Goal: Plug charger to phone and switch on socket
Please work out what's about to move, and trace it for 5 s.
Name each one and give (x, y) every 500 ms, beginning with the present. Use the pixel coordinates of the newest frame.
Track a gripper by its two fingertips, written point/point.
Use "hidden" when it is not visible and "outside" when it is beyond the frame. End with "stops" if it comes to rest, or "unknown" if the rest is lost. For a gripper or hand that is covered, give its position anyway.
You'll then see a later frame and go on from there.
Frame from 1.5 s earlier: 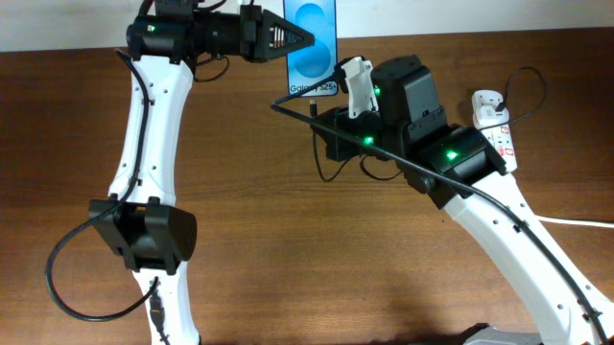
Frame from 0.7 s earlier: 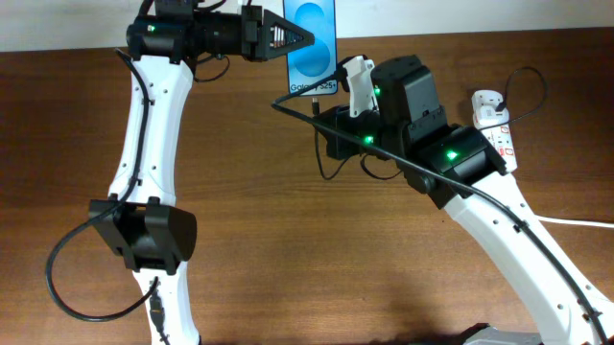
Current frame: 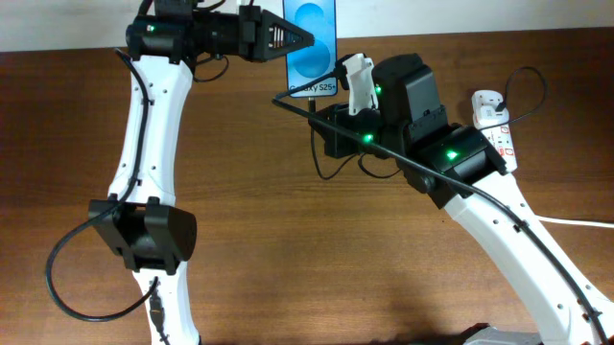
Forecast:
blue-screen smartphone: (311, 41) (311, 41) (311, 40) (309, 40) (309, 40) (309, 40) (309, 39) (308, 39) (307, 39) (292, 99) (283, 138)
black charger cable: (422, 141) (422, 140) (422, 140) (422, 140) (422, 141) (422, 140) (422, 140) (422, 139) (422, 138) (420, 153) (418, 163)
robot's left gripper: (310, 38)/(310, 38) (310, 36)/(310, 36) (310, 37)/(310, 37) (310, 36)/(310, 36) (309, 37)/(309, 37) (309, 36)/(309, 36) (309, 36)/(309, 36) (308, 36)/(308, 36) (306, 36)/(306, 36) (284, 108)/(284, 108) (285, 139)/(285, 139)
robot's right gripper: (313, 119)/(313, 119) (312, 121)/(313, 121) (318, 120)/(318, 120) (314, 118)/(314, 118) (314, 119)/(314, 119) (313, 118)/(314, 118) (313, 116)/(313, 116) (313, 113)/(313, 113) (300, 111)/(334, 105) (363, 139)/(406, 149) (365, 143)/(408, 151)

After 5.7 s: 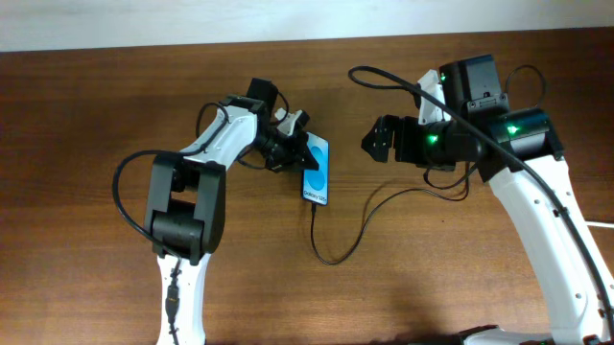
robot's left gripper: (318, 168)/(318, 168) (290, 167)/(322, 159) (199, 97)/(246, 90) stops
robot's right gripper: (365, 144)/(409, 152) (388, 145)/(435, 154) (497, 122)/(537, 149) (522, 129)/(555, 157) (513, 125)/(546, 152) (507, 129)/(539, 155) (505, 131)/(536, 158) (505, 128)/(536, 155) (504, 128)/(535, 155) (494, 135)/(526, 162) (526, 148)/(572, 180)

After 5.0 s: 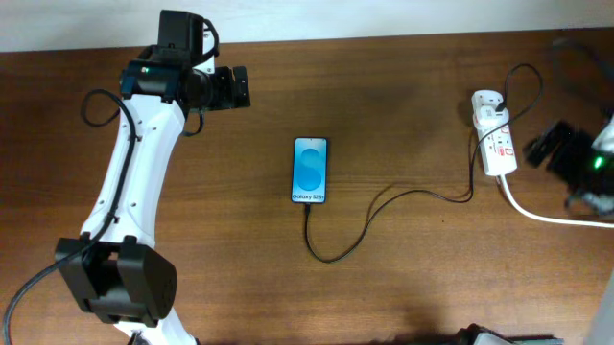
robot's left gripper: (197, 99)/(244, 92) (197, 99)/(244, 92) (197, 99)/(244, 92) (197, 99)/(244, 92) (197, 99)/(244, 92) (197, 99)/(244, 92) (197, 99)/(244, 92) (197, 99)/(244, 92) (197, 99)/(244, 92) (194, 118)/(242, 111) (167, 168)/(218, 161)
robot's right gripper: (526, 148)/(572, 180) (487, 203)/(532, 236) (454, 185)/(505, 197) (451, 221)/(508, 220) (426, 217)/(476, 208) (428, 203)/(478, 196) (425, 210)/(475, 203) stops

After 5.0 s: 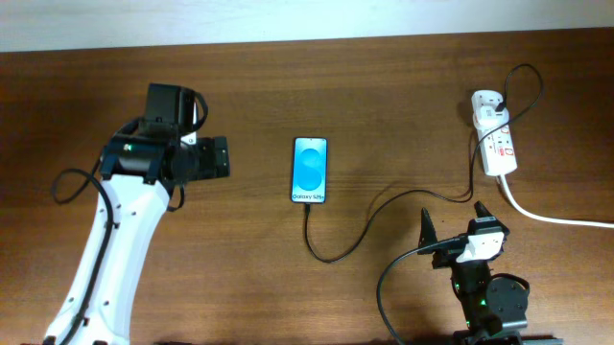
robot's left gripper: (167, 165)/(218, 159) (150, 223)/(204, 213) (153, 225)/(207, 219) (172, 211)/(223, 213) (166, 209)/(220, 212) (164, 222)/(212, 217) stops

